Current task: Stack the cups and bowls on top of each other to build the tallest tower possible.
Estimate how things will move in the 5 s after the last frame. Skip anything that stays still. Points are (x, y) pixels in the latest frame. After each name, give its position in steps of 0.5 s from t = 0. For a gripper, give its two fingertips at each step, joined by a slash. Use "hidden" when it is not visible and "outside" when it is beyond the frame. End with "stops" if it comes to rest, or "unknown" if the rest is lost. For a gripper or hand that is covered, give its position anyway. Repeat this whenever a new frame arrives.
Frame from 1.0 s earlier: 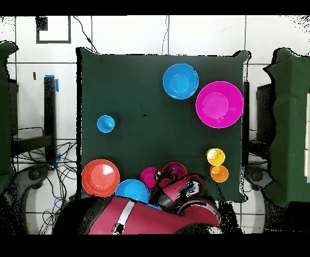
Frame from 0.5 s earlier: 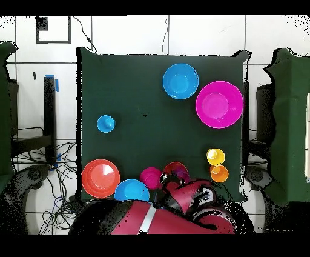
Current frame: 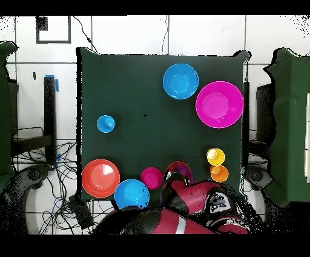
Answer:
small red bowl: (177, 174) (181, 168) (181, 168) (180, 168) (177, 162) (170, 151) (165, 144) (164, 143) (164, 143) (165, 143) (167, 141)
purple cup: (184, 177) (181, 166) (181, 167) (180, 167) (178, 163) (171, 153) (165, 145) (163, 143) (165, 142) (166, 142) (169, 142)
gripper: (178, 168)/(178, 168) (176, 160)/(176, 160) (176, 160)/(176, 160) (177, 160)/(177, 160) (174, 154)/(174, 154) (165, 142)/(165, 142) (160, 136)/(160, 136) (160, 135)/(160, 135) (162, 135)/(162, 135) (163, 135)/(163, 135) (162, 133)/(170, 136)

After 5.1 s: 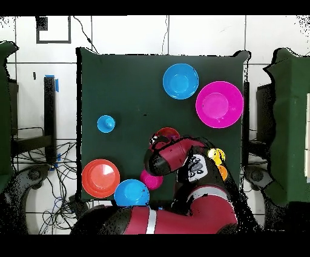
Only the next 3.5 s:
purple cup: (170, 142) (173, 143) (172, 141) (170, 143) (166, 142) (164, 141) stops
gripper: (162, 133)/(170, 135) (166, 134)/(174, 137) (174, 143)/(182, 148) (172, 147)/(180, 153) (165, 144)/(174, 149) (162, 146)/(171, 150) (153, 148)/(162, 152) (151, 151)/(160, 155)

